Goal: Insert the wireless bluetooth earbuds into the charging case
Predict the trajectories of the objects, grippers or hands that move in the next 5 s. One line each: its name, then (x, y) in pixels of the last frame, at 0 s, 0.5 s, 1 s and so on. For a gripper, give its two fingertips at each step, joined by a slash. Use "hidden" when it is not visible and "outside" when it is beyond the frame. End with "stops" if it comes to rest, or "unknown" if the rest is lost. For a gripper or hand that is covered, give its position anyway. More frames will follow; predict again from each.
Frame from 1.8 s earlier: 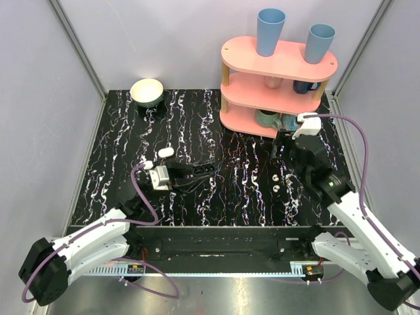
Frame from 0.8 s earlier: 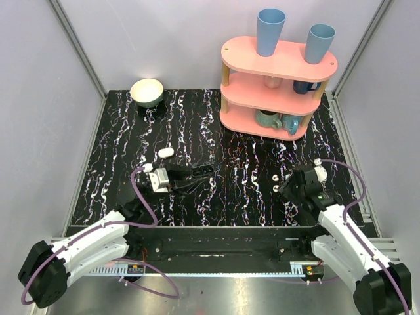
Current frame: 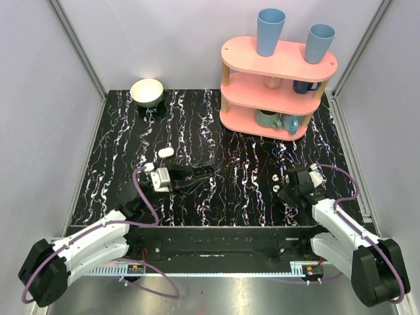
black charging case: (203, 171) (203, 171) (203, 171) (203, 171) (203, 171) (203, 171) (203, 171) (203, 171) (196, 165) (187, 161) (186, 161)
left gripper: (207, 166)/(209, 177) (207, 166)/(209, 177) (207, 166)/(209, 177) (207, 166)/(209, 177) (207, 166)/(209, 177) (207, 166)/(209, 177) (207, 166)/(209, 177) (207, 166)/(209, 177) (198, 161)/(202, 172) (188, 157)/(193, 168) (187, 157)/(192, 167)
right gripper: (277, 194)/(284, 201) (273, 196)/(281, 204) (266, 194)/(274, 203) (268, 196)/(276, 204) (269, 197)/(277, 204) (268, 197)/(276, 204) (267, 194)/(275, 201) (266, 187)/(274, 195) (257, 183)/(266, 188) (254, 181)/(263, 186) (247, 182)/(255, 188)

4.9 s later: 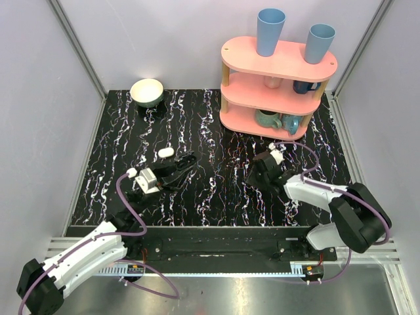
right gripper: (247, 182)/(255, 188) (246, 182)/(254, 188) (245, 182)/(253, 187) (243, 182)/(252, 183) (242, 183)/(251, 183) (241, 184)/(250, 183) (239, 184)/(249, 182) (238, 183)/(248, 181) (237, 182)/(247, 180) (236, 182)/(246, 179) (232, 176)/(242, 174)

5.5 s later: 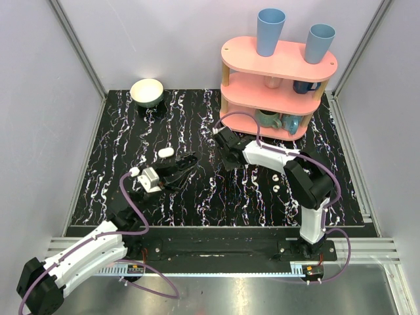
black charging case: (187, 161) (187, 161) (188, 161) (189, 161) (190, 162) (194, 167) (195, 166) (194, 164) (196, 161) (197, 160) (200, 161)
black earbud: (238, 169) (238, 169) (238, 169) (238, 169) (238, 166) (238, 151) (232, 148) (220, 150) (211, 156) stops
left gripper: (188, 157)/(194, 167) (188, 157)/(194, 167) (189, 157)/(195, 167) (190, 157)/(196, 167) (191, 158)/(197, 169) (192, 163)/(199, 172) (192, 163)/(199, 170) (191, 161)/(198, 168) (193, 159)/(200, 165) (194, 157)/(201, 164) (197, 159)/(203, 166)
right gripper: (227, 170)/(237, 168) (238, 167)/(248, 167) (239, 172)/(247, 175) (237, 171)/(243, 174) (237, 165)/(240, 168) (238, 150)/(239, 153) (232, 147)/(234, 150) (220, 149)/(221, 152) (212, 154)/(212, 158) stops

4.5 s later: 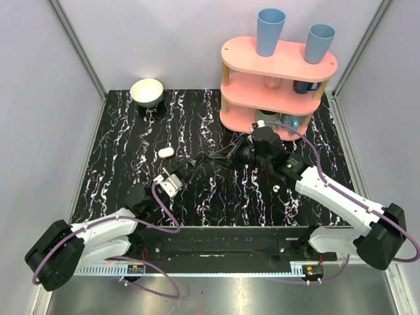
black charging case: (198, 159) (200, 161) (201, 162) (203, 163) (206, 165) (206, 165) (205, 164) (203, 161) (200, 159) (192, 159) (197, 174)
left gripper: (194, 157)/(201, 163) (197, 159)/(203, 166) (198, 159)/(205, 167) (200, 160)/(207, 168) (203, 162)/(209, 169) (203, 162)/(210, 169) (202, 161)/(209, 168) (200, 158)/(207, 165) (197, 155)/(204, 163) (191, 155)/(198, 164) (199, 169)/(205, 179)
right gripper: (209, 155)/(209, 158) (209, 156)/(209, 158) (210, 157)/(211, 160) (210, 159)/(211, 162) (211, 160)/(212, 163) (210, 161)/(211, 164) (211, 158)/(216, 163) (212, 154)/(222, 162) (215, 149)/(229, 162) (222, 145)/(237, 162) (221, 146)/(235, 164)

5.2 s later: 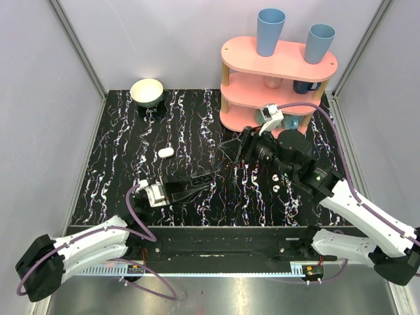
black charging case: (202, 179) (210, 183) (210, 181) (209, 178) (210, 179) (215, 181) (222, 182) (220, 184) (217, 187) (214, 187) (212, 186)
left gripper: (205, 174)/(210, 186) (214, 178)/(217, 190) (214, 177)/(217, 188) (213, 174)/(216, 185) (213, 175)/(216, 183) (219, 177)/(221, 183) (227, 177)/(230, 183) (226, 179)/(227, 186) (223, 183)/(222, 191) (220, 183)/(216, 192) (217, 182)/(210, 193)
right gripper: (219, 145)/(234, 163) (209, 153)/(224, 167) (208, 163)/(222, 176) (209, 169)/(222, 183) (223, 164)/(231, 180) (232, 161)/(236, 179) (231, 162)/(236, 181) stops

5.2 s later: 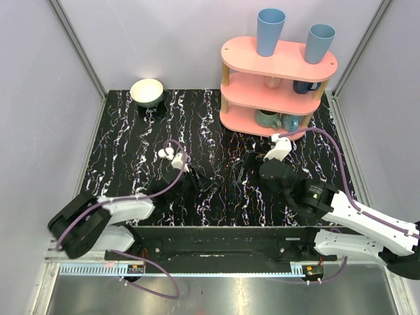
white charging case: (166, 152) (166, 152) (166, 152) (166, 152) (166, 152) (165, 154) (163, 156) (161, 158) (161, 159) (186, 164) (197, 163)
left gripper: (215, 181)/(207, 193) (190, 173)/(183, 189) (165, 165)/(161, 185) (161, 167)/(156, 189) (160, 167)/(155, 190) (161, 167)/(156, 190) (162, 168)/(157, 190) (162, 168)/(157, 190) (162, 168)/(157, 190) (152, 166)/(148, 190) (165, 168)/(160, 189)
right gripper: (232, 165)/(238, 183) (213, 161)/(222, 180) (194, 156)/(206, 176) (179, 143)/(189, 151) (168, 150)/(180, 154) (159, 149)/(171, 162) (156, 151)/(169, 165) (156, 153)/(169, 166) (156, 154)/(169, 165) (184, 158)/(195, 171) (199, 158)/(203, 171)

